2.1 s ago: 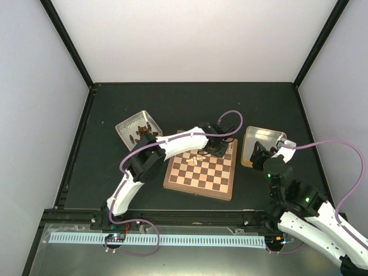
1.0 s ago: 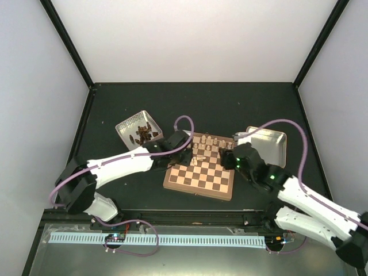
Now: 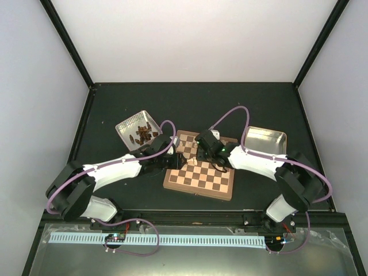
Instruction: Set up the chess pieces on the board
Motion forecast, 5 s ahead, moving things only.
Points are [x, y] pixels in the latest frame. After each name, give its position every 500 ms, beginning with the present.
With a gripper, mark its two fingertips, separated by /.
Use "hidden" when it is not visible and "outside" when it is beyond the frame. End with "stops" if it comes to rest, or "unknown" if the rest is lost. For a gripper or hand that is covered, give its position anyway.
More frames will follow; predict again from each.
robot's left gripper: [178, 160]/[186, 161] [178, 163]/[186, 163] [181, 164]/[189, 164] [183, 164]/[190, 164] [185, 162]/[191, 162] [188, 163]/[193, 162] [191, 166]/[195, 166] [189, 165]/[196, 166] [189, 162]/[197, 162] [198, 163]/[201, 163] [199, 156]/[201, 156]
robot's right gripper: [199, 152]/[207, 153] [201, 156]/[208, 156] [202, 158]/[208, 158] [201, 165]/[207, 164] [199, 169]/[205, 166] [198, 169]/[200, 168] [197, 170]/[199, 169] [200, 171]/[202, 170] [198, 170]/[200, 168] [199, 167]/[200, 166] [199, 162]/[208, 157]

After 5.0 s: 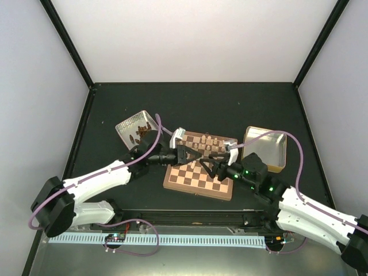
light wooden chess piece: [201, 159] [201, 147] [202, 143] [203, 135] [200, 126] hidden hidden [196, 139] [196, 139] [196, 139] hidden
robot's left gripper: [199, 155]/[200, 155] [198, 143]/[199, 142] [199, 139]/[199, 138] [194, 138]/[196, 135] [155, 142]/[169, 141] [145, 151]/[162, 152] [146, 152]/[163, 154] stops
robot's right gripper: [200, 161]/[209, 156] [202, 149]/[204, 150] [204, 146]/[205, 146] [205, 140]/[206, 140] [206, 125]/[207, 125] [197, 129]/[199, 129] [198, 134]/[199, 134] [198, 138]/[199, 138] [196, 138]/[200, 137] [194, 133]/[202, 130] [187, 155]/[196, 152]

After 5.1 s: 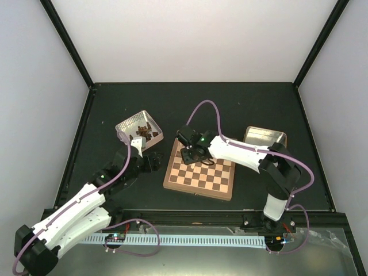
light wooden chess piece: [193, 164] hidden hidden hidden [186, 150] [184, 151] [181, 150] [179, 150] [181, 151] stops
robot's left gripper: [146, 155]/[163, 154] [148, 156]/[164, 154] [156, 160]/[171, 157] [162, 159]/[175, 157] [167, 156]/[178, 157] [178, 152]/[185, 155] [179, 154]/[184, 156] [181, 151]/[183, 153] [181, 153]/[182, 154] [183, 155]/[184, 156] [182, 156]/[183, 157]
robot's right gripper: [186, 158]/[194, 156] [189, 163]/[195, 162] [191, 164]/[196, 163] [193, 164]/[196, 163] [186, 147]/[189, 148] [184, 150]/[186, 153] [182, 147]/[184, 150] [179, 146]/[181, 149] [180, 142]/[187, 145] [180, 148]/[185, 147] [181, 150]/[183, 150]

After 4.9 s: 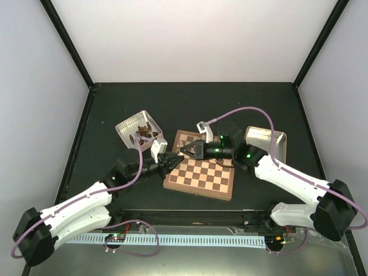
light wooden chess piece: [181, 154] [183, 149] [183, 144] [183, 144] [183, 139] [189, 132] hidden [189, 136] stops
robot's left gripper: [182, 156]/[183, 157] [178, 147]/[183, 152] [180, 146]/[183, 148] [182, 145]/[183, 146] [180, 142]/[181, 142] [189, 131]/[191, 131] [187, 131]/[189, 132] [187, 136]/[188, 136] [187, 138]/[189, 139] [187, 136]/[192, 138] [177, 133]/[188, 136]
robot's right gripper: [181, 149]/[183, 149] [186, 146]/[187, 147] [186, 140]/[186, 141] [186, 140]/[186, 142] [191, 139]/[194, 144] [215, 143]/[224, 148] [223, 149]/[234, 153] [223, 152]/[234, 156] [223, 153]/[234, 157] [223, 153]/[234, 157] [218, 155]/[230, 158]

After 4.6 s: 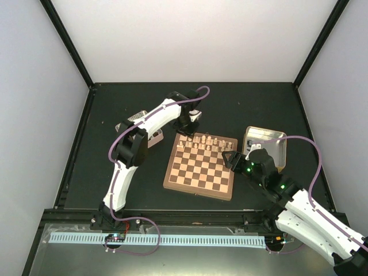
light wooden rook: [180, 146] [180, 146] [180, 146] hidden hidden hidden hidden hidden [179, 156] stops
robot's left gripper: [186, 136]/[192, 138] [171, 134]/[183, 137] [152, 156]/[160, 155] [153, 160]/[162, 159] [150, 160]/[159, 158] [150, 160]/[159, 158] [150, 159]/[159, 157] [157, 159]/[166, 158] [176, 162]/[182, 167] [180, 155]/[185, 161] [184, 155]/[186, 158]
robot's right gripper: [223, 153]/[234, 157] [214, 155]/[226, 157] [181, 148]/[190, 147] [176, 149]/[186, 147] [176, 147]/[185, 145] [178, 147]/[185, 146] [179, 153]/[186, 151] [176, 154]/[183, 154] [181, 156]/[185, 158] [181, 154]/[184, 156] [181, 153]/[183, 155]

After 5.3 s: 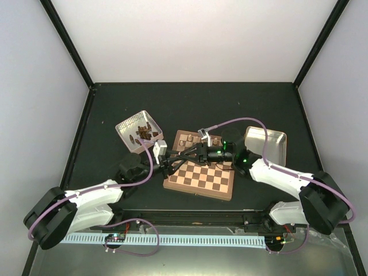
light wooden rook: [179, 154] [179, 154] [186, 154] [189, 156] [189, 155] [187, 149] hidden hidden hidden [182, 136] [182, 136]
robot's left gripper: [184, 153]/[187, 158] [184, 155]/[186, 157] [188, 154]/[190, 157] [189, 155]/[191, 158] [189, 156]/[191, 159] [178, 149]/[188, 157] [153, 156]/[167, 156] [148, 158]/[162, 156] [147, 158]/[162, 156] [147, 158]/[162, 156] [148, 154]/[167, 153]
robot's right gripper: [181, 154]/[183, 156] [181, 155]/[184, 158] [189, 147]/[197, 146] [187, 155]/[195, 152] [186, 155]/[189, 154] [188, 147]/[190, 146] [178, 131]/[180, 131] [181, 132]/[183, 132] [181, 134]/[183, 133] [180, 134]/[186, 133] [189, 125]/[200, 124]

